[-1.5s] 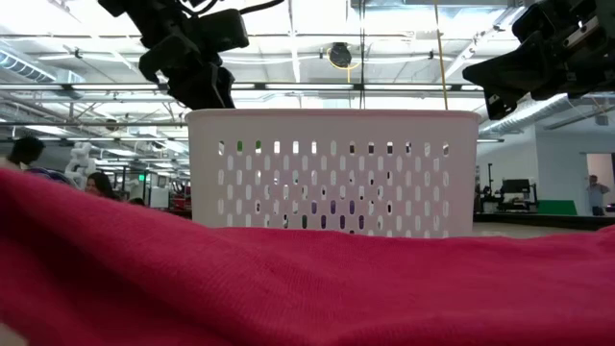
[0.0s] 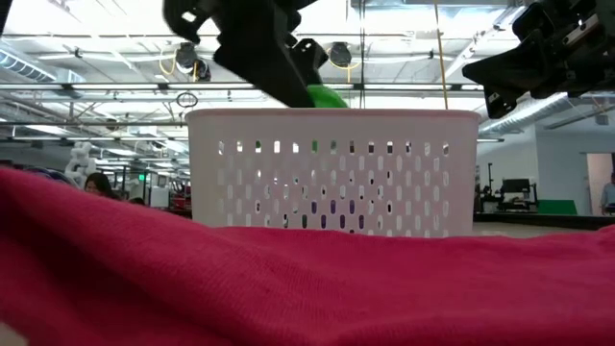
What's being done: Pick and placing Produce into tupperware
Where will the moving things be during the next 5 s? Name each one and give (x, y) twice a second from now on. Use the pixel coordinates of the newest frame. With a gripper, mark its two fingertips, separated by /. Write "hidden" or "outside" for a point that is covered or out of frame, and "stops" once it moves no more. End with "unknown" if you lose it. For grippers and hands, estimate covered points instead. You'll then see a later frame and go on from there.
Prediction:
green toy produce: (322, 120) (348, 128) (343, 136) (324, 147) (299, 160) (293, 168) (286, 178) (281, 183) (280, 183) (281, 181) (284, 186)
robot's left gripper: (335, 119)/(317, 114) (361, 126)/(346, 119) (322, 150)/(304, 142) (338, 142)/(322, 132) (308, 154)/(287, 142) (304, 171)/(282, 163) (300, 180)/(275, 173) (296, 184)/(269, 176) (293, 182)/(263, 170) (298, 180)/(269, 168) (303, 179)/(269, 164)

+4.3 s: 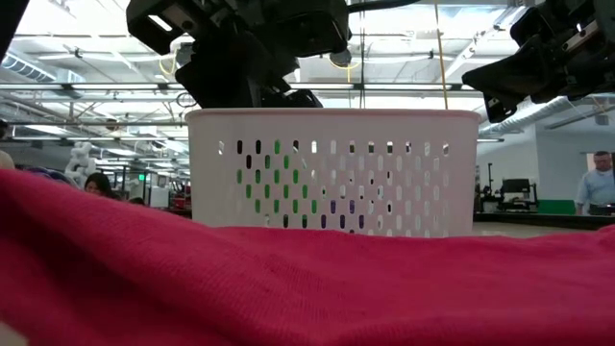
green toy produce: (280, 183) (283, 179) (285, 197) (285, 204) stops
robot's left gripper: (293, 181)/(264, 169) (299, 179)/(269, 166) (307, 178)/(270, 162) (313, 114)/(281, 90) (281, 33)/(280, 32) (274, 35)/(274, 35) (215, 57)/(215, 57) (174, 73)/(174, 73) (140, 81)/(139, 80) (106, 95)/(105, 94) (106, 97)/(105, 97)
robot's right gripper: (461, 78)/(461, 78) (461, 78)/(461, 78) (461, 78)/(461, 78) (461, 78)/(461, 78) (461, 79)/(461, 79) (461, 81)/(461, 81) (465, 61)/(465, 61) (470, 50)/(470, 50) stops

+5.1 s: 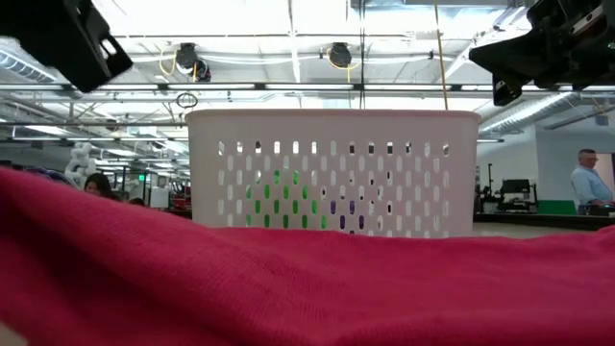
purple grape bunch: (42, 199) (42, 199) (42, 199) (42, 199) (42, 199) (42, 199) (42, 199) (42, 199) (53, 201) (25, 185) (67, 185)
robot's left gripper: (102, 77)/(102, 76) (7, 84)/(7, 84) outside (36, 121)/outside (71, 175)/outside (57, 212)/outside (73, 248)/outside (81, 252)/outside (87, 268)/(5, 281) (46, 244)/outside (91, 230)/(41, 230)

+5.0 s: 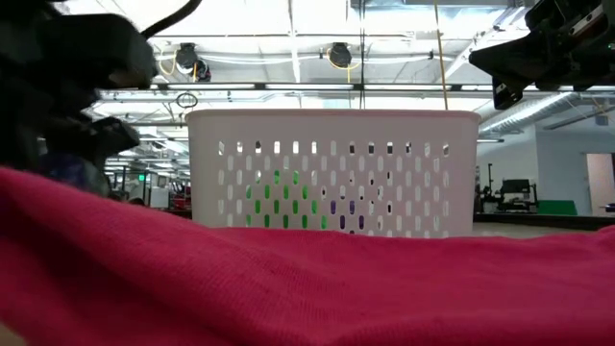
purple grape bunch: (67, 185) (78, 139) (89, 100) (98, 88) (134, 74) (207, 59) (308, 50) (370, 100) (377, 127) (365, 135) (359, 147)
robot's left gripper: (91, 230)/(41, 230) (119, 139)/(79, 124) (123, 134)/(83, 124) (133, 114)/(99, 103) (167, 100)/(144, 87) (240, 79)/(225, 57) (343, 71)/(329, 53) (402, 122)/(398, 108) (403, 152)/(403, 139) (387, 163)/(390, 154) (379, 174)/(381, 170)

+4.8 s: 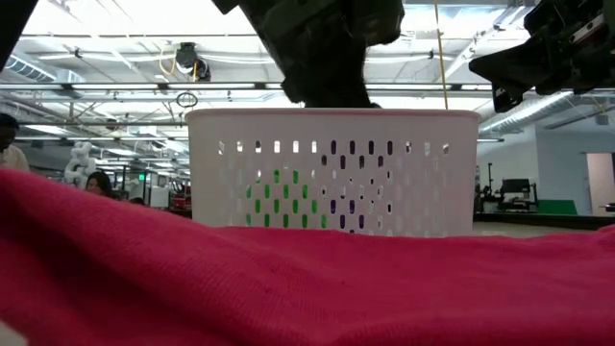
purple grape bunch: (357, 138) (361, 160) (370, 178) (380, 193) (391, 205) (398, 207) stops
robot's left gripper: (382, 159)/(385, 151) (382, 184)/(383, 181) (389, 198)/(392, 193) (396, 195)/(394, 192) (396, 196)/(394, 192) (383, 94)/(375, 80) (322, 66)/(321, 66) outside (264, 15)/(264, 15) (202, 41)/(202, 41) (154, 38)/(154, 38)
robot's right gripper: (469, 66)/(469, 66) (469, 66)/(469, 66) (469, 66)/(469, 66) (469, 66)/(469, 66) (469, 66)/(469, 66) (469, 67)/(469, 67) (469, 68)/(469, 68) (469, 66)/(469, 66) (469, 60)/(469, 60) (469, 55)/(469, 55) (472, 51)/(472, 51)

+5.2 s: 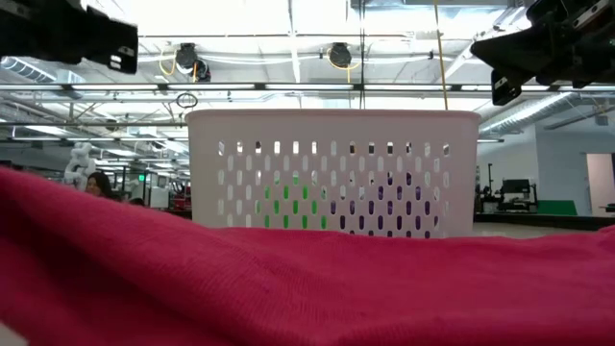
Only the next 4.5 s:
robot's left gripper: (132, 30)/(132, 30) (118, 36)/(118, 36) (113, 31)/(113, 31) (117, 49)/(117, 49) (103, 28)/(103, 28) (112, 44)/(112, 44) (121, 74)/(121, 74) (120, 79)/(120, 79) (121, 79)/(121, 79) (124, 66)/(123, 66)

